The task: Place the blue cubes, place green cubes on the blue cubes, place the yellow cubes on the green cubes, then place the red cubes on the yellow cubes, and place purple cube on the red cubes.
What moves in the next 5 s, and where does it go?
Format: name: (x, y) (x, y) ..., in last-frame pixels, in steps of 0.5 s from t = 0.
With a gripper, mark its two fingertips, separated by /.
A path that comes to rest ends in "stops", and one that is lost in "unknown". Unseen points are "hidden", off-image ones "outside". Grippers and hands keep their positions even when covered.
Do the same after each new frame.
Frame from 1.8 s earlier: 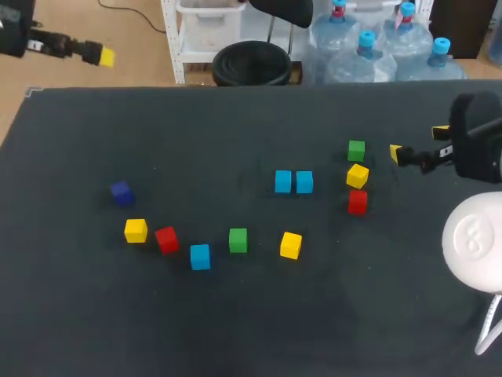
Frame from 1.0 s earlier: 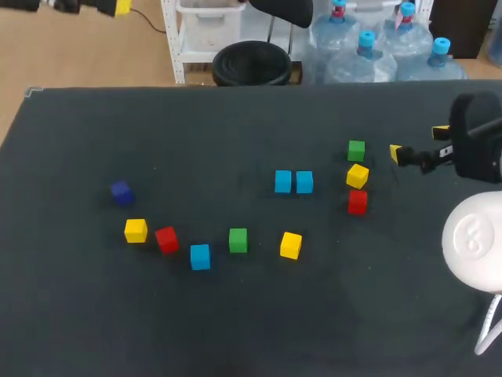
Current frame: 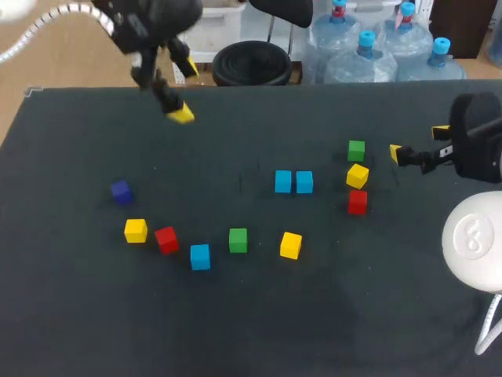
robot's left gripper: (193, 78)/(187, 116) (204, 127)/(187, 156) (186, 146)/(181, 167) (185, 169)/(177, 201) (206, 170)/(203, 205) (193, 159)/(190, 194) (225, 156)/(217, 193) (226, 185)/(226, 215) (212, 213)/(213, 244) (202, 221)/(202, 257) (206, 233)/(206, 270)

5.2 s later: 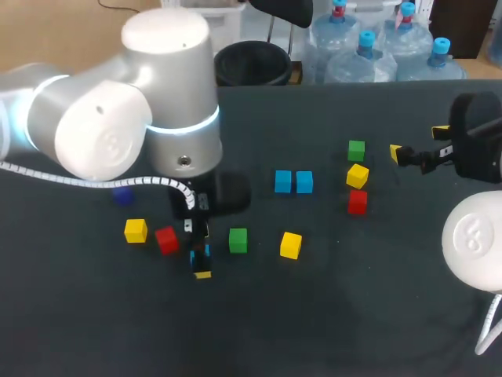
light blue cube: (200, 257) (200, 257) (201, 255) (208, 235) (224, 203) (240, 183) (251, 180) (256, 181) (257, 183) (261, 184) (263, 184)
robot's left gripper: (203, 236)/(203, 274) (198, 241)/(199, 275) (200, 248)/(200, 261) (208, 227)/(206, 239) (225, 195)/(223, 206) (242, 174)/(240, 184) (253, 173)/(252, 183) (257, 176)/(256, 186) (257, 177)/(257, 186) (262, 178)/(261, 187) (263, 177)/(262, 187)

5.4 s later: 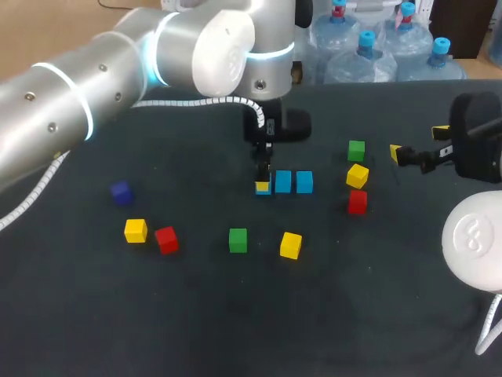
robot's left gripper: (264, 178)/(263, 188) (264, 173)/(262, 196) (263, 168)/(261, 194) (272, 167)/(268, 193) (283, 166)/(280, 191) (286, 174)/(285, 182) (288, 177)/(287, 186) (286, 178)/(285, 186) (284, 177)/(284, 186) (284, 178)/(284, 187) (286, 166)/(285, 191)

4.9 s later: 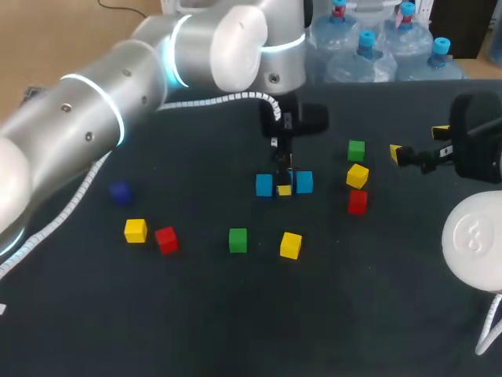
robot's left gripper: (287, 168)/(286, 192) (286, 170)/(284, 194) (286, 177)/(285, 186) (286, 179)/(287, 188) (286, 181)/(286, 190) (286, 181)/(286, 190) (285, 179)/(285, 188) (286, 179)/(285, 188) (289, 176)/(288, 195) (284, 150)/(284, 178) (261, 138)/(264, 168)

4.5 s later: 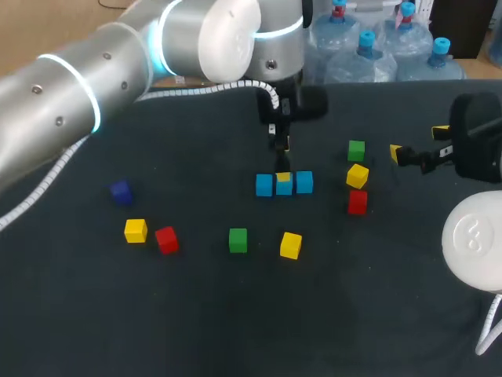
robot's left gripper: (284, 150)/(284, 178) (261, 138)/(264, 168) (233, 155)/(241, 188) (224, 132)/(231, 172) (210, 133)/(224, 174) (216, 137)/(230, 178) (216, 137)/(229, 178) (214, 121)/(230, 162) (173, 83)/(198, 123) (146, 75)/(177, 115) (146, 75)/(177, 114)
robot's right gripper: (395, 151)/(434, 135) (395, 151)/(434, 135) (395, 151)/(434, 135) (395, 151)/(434, 135) (395, 151)/(434, 135) (395, 151)/(434, 135) (392, 128)/(432, 113) (393, 132)/(432, 115) (398, 137)/(438, 121) (395, 142)/(434, 126) (390, 132)/(429, 115)

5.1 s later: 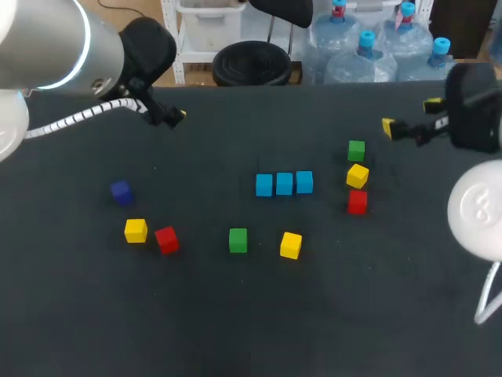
robot's right gripper: (386, 124)/(424, 107) (379, 77)/(417, 61) (367, 92)/(399, 74) (382, 110)/(397, 81) (377, 135)/(377, 100) (374, 143)/(381, 110) (372, 153)/(369, 119) (362, 149)/(361, 130) (361, 157)/(359, 132) (359, 159)/(358, 138) (358, 154)/(357, 144)

